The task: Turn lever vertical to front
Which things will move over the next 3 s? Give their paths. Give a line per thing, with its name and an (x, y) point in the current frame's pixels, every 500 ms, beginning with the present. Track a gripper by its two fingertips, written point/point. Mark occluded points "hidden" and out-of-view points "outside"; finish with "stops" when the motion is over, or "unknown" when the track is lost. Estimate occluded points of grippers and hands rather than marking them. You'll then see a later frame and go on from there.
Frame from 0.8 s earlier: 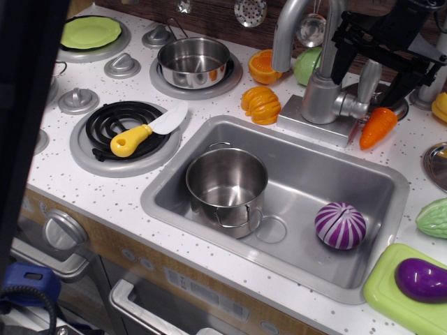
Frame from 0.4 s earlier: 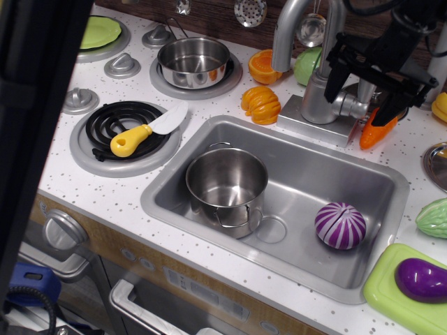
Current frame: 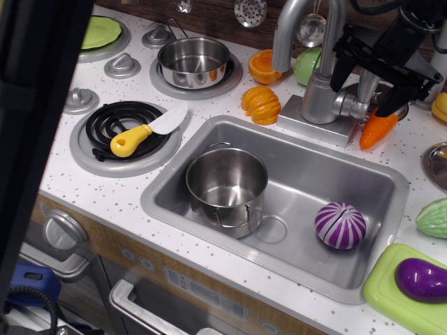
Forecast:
silver faucet lever: (365, 89) (365, 88) (365, 87) (364, 90) (364, 92) (362, 96) (360, 101)
black robot gripper: (335, 91)/(380, 117) (337, 79)/(382, 105) (341, 70)/(384, 98) (343, 82)/(379, 103) (345, 94)/(374, 108) (345, 104)/(371, 113) (343, 112)/(370, 119)

